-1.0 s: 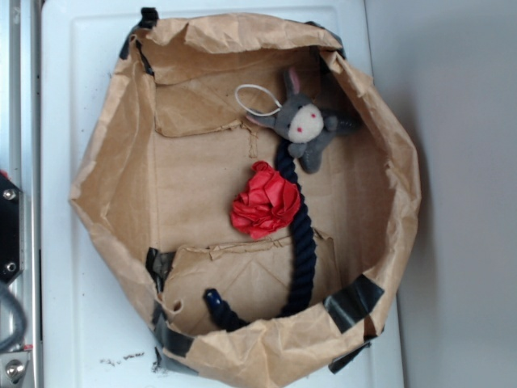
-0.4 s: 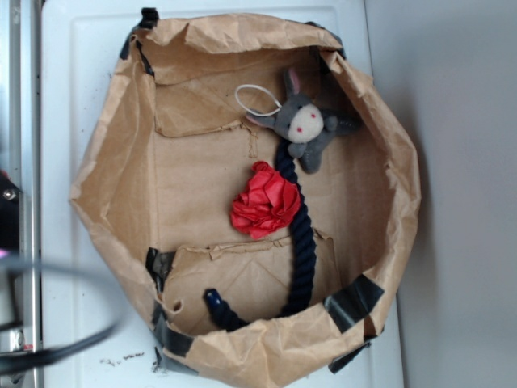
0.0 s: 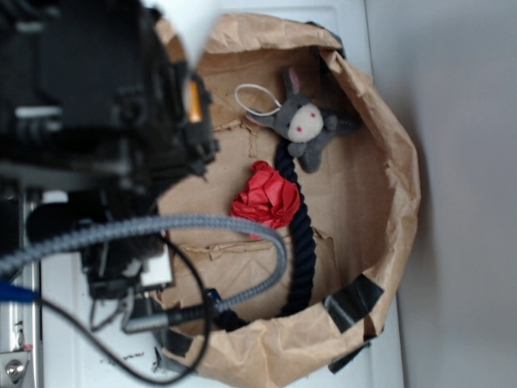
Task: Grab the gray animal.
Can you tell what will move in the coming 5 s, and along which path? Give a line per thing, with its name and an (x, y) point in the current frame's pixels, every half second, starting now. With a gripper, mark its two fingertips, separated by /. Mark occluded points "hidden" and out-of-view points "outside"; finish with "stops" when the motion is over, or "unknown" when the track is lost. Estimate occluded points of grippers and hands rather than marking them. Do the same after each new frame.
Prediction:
black robot gripper: (149, 101)/(149, 178) (193, 101)/(193, 171) (263, 105)/(258, 166) (277, 100)/(273, 160) (311, 97)/(303, 154) (332, 93)/(324, 150) (332, 93)/(324, 149) (323, 93)/(317, 146) (315, 101)/(309, 151) (330, 113)/(323, 146) (328, 115)/(320, 144)

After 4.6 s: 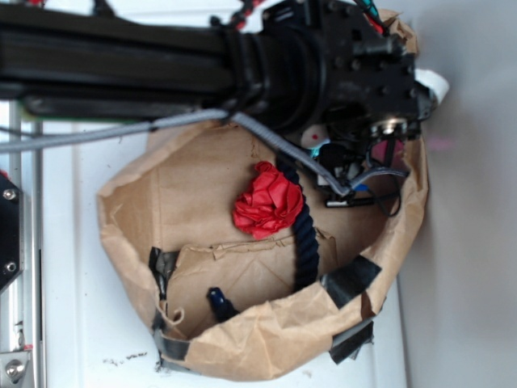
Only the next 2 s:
gray plush donkey: (317, 130) (309, 130) (302, 129) (291, 122) (265, 87)
black robot gripper: (333, 116)/(326, 145) (326, 115)/(319, 143) (320, 114)/(313, 141) (310, 106)/(303, 133) (283, 72)/(277, 99)

